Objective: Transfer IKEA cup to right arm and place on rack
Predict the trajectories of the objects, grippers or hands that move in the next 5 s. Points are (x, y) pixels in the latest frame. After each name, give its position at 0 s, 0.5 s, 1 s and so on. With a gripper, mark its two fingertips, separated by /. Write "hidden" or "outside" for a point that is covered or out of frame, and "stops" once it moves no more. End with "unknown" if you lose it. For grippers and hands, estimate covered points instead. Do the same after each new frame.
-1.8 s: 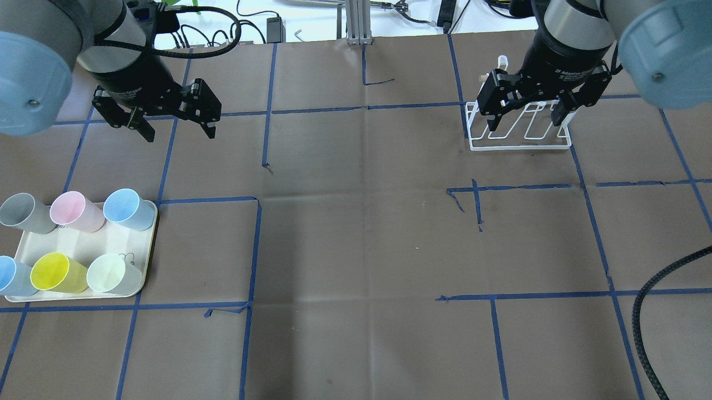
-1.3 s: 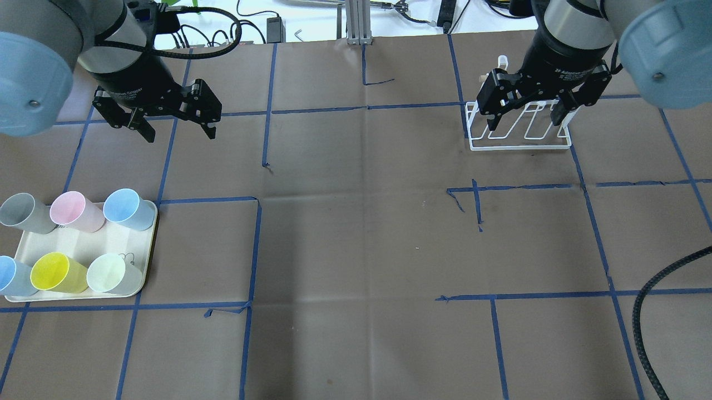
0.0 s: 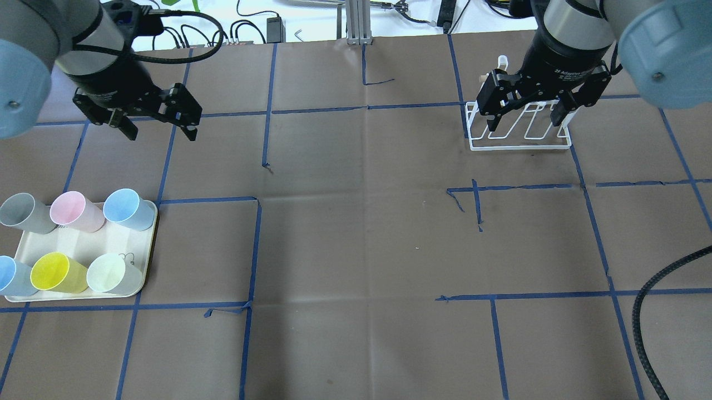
light blue cup: (129, 209) (129, 209) (129, 209) (129, 209) (129, 209) (129, 209) (128, 210) (123, 210) (105, 199) (87, 147) (119, 99)
robot's left gripper: (126, 136)/(180, 137) (52, 147)/(104, 148) (60, 161)/(108, 162) (87, 180)/(131, 177) (113, 196)/(154, 192) (120, 202)/(158, 199) (129, 205)/(151, 203) (135, 207)/(137, 207) (117, 195)/(118, 195) (92, 141)/(93, 141) (129, 89)/(130, 89)
robot's right gripper: (492, 127)/(550, 123) (491, 127)/(549, 123) (490, 126)/(548, 122) (486, 119)/(542, 115) (465, 97)/(517, 96) (444, 80)/(493, 85) (419, 67)/(464, 79) (404, 50)/(439, 79) (408, 54)/(430, 94) (414, 67)/(428, 108) (426, 51)/(428, 100)

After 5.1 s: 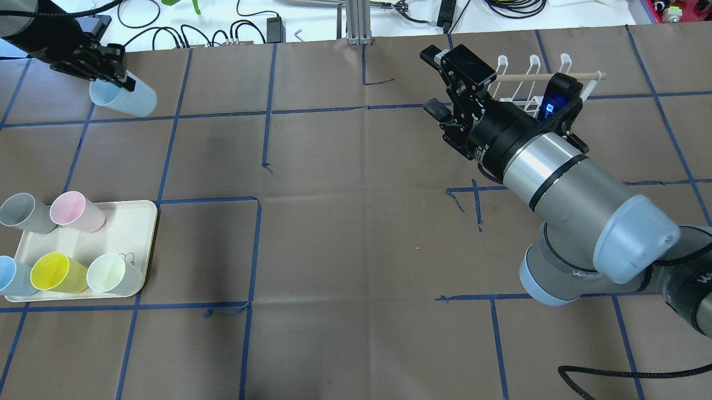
light blue cup: (123, 94) (192, 80) (261, 65) (302, 73) (327, 95) (338, 105) (338, 106) (338, 106) (339, 107) (337, 113) (337, 115)
robot's left gripper: (134, 82)/(135, 82) (188, 22)/(189, 22) (263, 52)/(264, 52) (320, 106)/(321, 106) (336, 122)/(337, 123) (339, 124)/(340, 125) (339, 124)/(340, 125) (339, 124)/(340, 125) (339, 125)/(340, 126) (339, 135)/(340, 136) (339, 135)/(339, 136)
robot's right gripper: (426, 51)/(428, 100) (426, 49)/(427, 98) (425, 53)/(426, 102) (426, 60)/(422, 111) (419, 72)/(416, 123) (392, 95)/(394, 145) (375, 97)/(380, 147) (364, 79)/(370, 131) (351, 70)/(359, 121) (348, 74)/(356, 124) (340, 81)/(350, 130)

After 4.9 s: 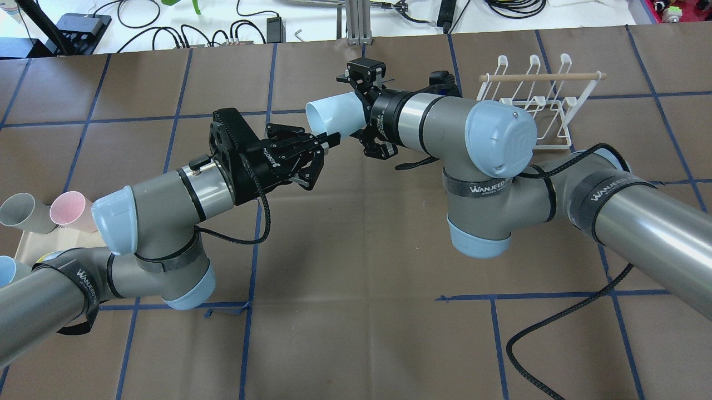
light blue cup: (337, 114) (336, 115) (336, 115) (335, 114) (341, 109) (382, 79) (438, 46) (477, 35) (500, 34) (501, 44) (503, 63)
robot's left gripper: (339, 135)/(339, 136) (339, 135)/(339, 135) (338, 134)/(339, 135) (330, 117)/(342, 129) (312, 103)/(339, 128) (264, 91)/(296, 114) (223, 77)/(259, 86) (183, 57)/(226, 50) (171, 93)/(222, 83) (149, 137)/(205, 129) (87, 209)/(141, 205)
robot's right gripper: (342, 80)/(351, 130) (337, 84)/(347, 133) (334, 89)/(343, 132) (332, 92)/(340, 127) (334, 90)/(342, 125) (381, 54)/(387, 89) (438, 17)/(450, 47) (477, 10)/(500, 29) (497, 3)/(525, 12) (495, 15)/(523, 21) (502, 34)/(529, 40)

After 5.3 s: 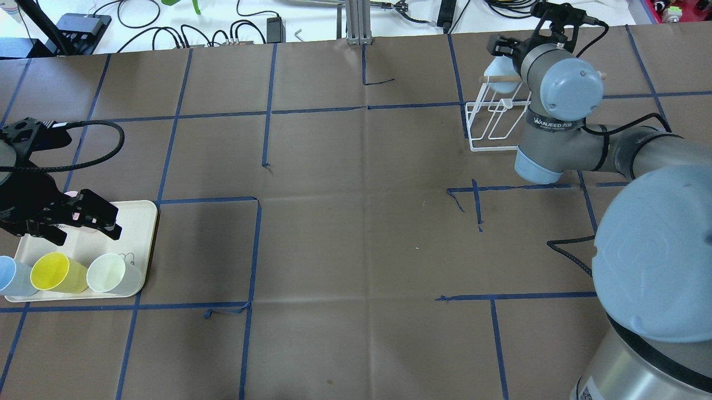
white cup: (115, 274) (115, 274) (115, 274) (115, 274) (115, 274) (105, 271) (92, 240) (69, 176) (120, 98) (201, 27) (274, 28)
robot's left gripper: (67, 240)/(119, 234) (87, 255)/(135, 250) (101, 265)/(146, 262) (105, 274)/(147, 272) (105, 276)/(143, 275) (115, 272)/(122, 272) (108, 243)/(109, 243) (78, 173)/(80, 173) (121, 85)/(122, 85) (202, 18)/(203, 18) (275, 30)/(276, 31)
robot's right gripper: (502, 38)/(534, 45) (501, 37)/(541, 46) (504, 13)/(547, 22) outside/(536, 1) outside/(501, 18) (437, 16)/(466, 52) (426, 26)/(444, 72) (430, 34)/(431, 88) (432, 39)/(431, 93) (431, 42)/(430, 96) (430, 47)/(430, 100)

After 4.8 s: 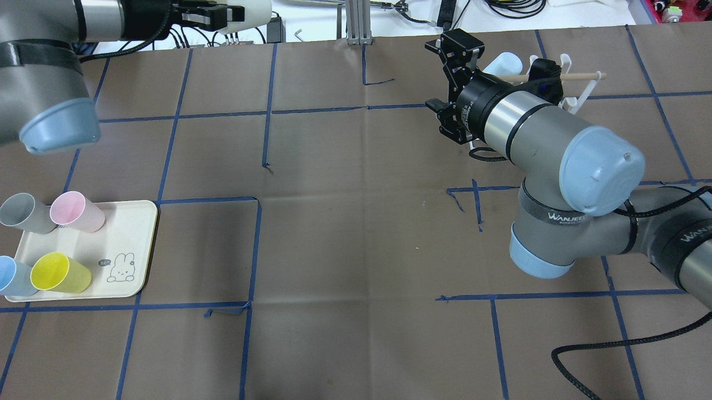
white cup: (244, 10) (303, 46) (342, 75) (351, 85) stops
robot's left gripper: (242, 14)/(243, 14) (307, 63)/(308, 64) (349, 97)/(350, 98) (358, 109)/(359, 109) stops
robot's right gripper: (431, 46)/(430, 99) (428, 54)/(429, 106) (415, 64)/(419, 116) (398, 76)/(405, 127) (380, 78)/(391, 128) (369, 67)/(380, 117) (366, 59)/(377, 108) (364, 61)/(376, 110) (358, 65)/(370, 113) (356, 64)/(367, 109) (355, 67)/(364, 102)

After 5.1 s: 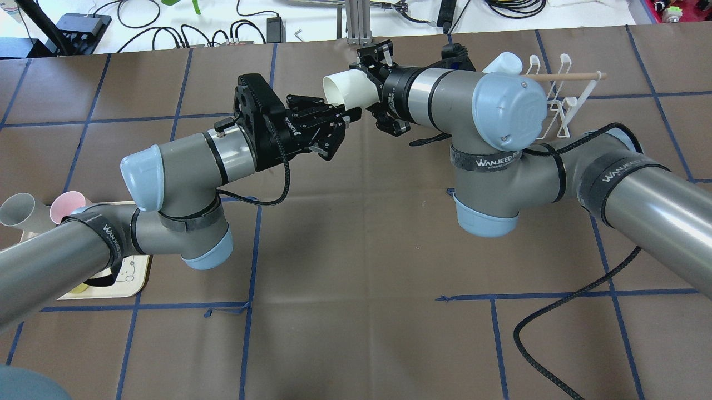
white cup: (353, 90) (353, 93) (361, 88) (401, 65) (459, 45) (527, 23) (560, 17) (568, 18) (575, 33) (575, 45) (564, 66)
robot's left gripper: (357, 107)/(361, 111) (343, 97)/(364, 119) (298, 100)/(327, 126) (253, 82)/(286, 96) (212, 35)/(254, 31) (195, 73)/(243, 65) (172, 132)/(226, 125) (164, 151)/(219, 146) (162, 145)/(217, 141) stops
robot's right gripper: (355, 67)/(364, 102) (355, 68)/(364, 102) (356, 66)/(365, 101) (389, 40)/(401, 73) (463, 13)/(483, 38) outside/(552, 8) outside outside (565, 14)/(594, 15) (565, 28)/(593, 29) (559, 37)/(597, 39)

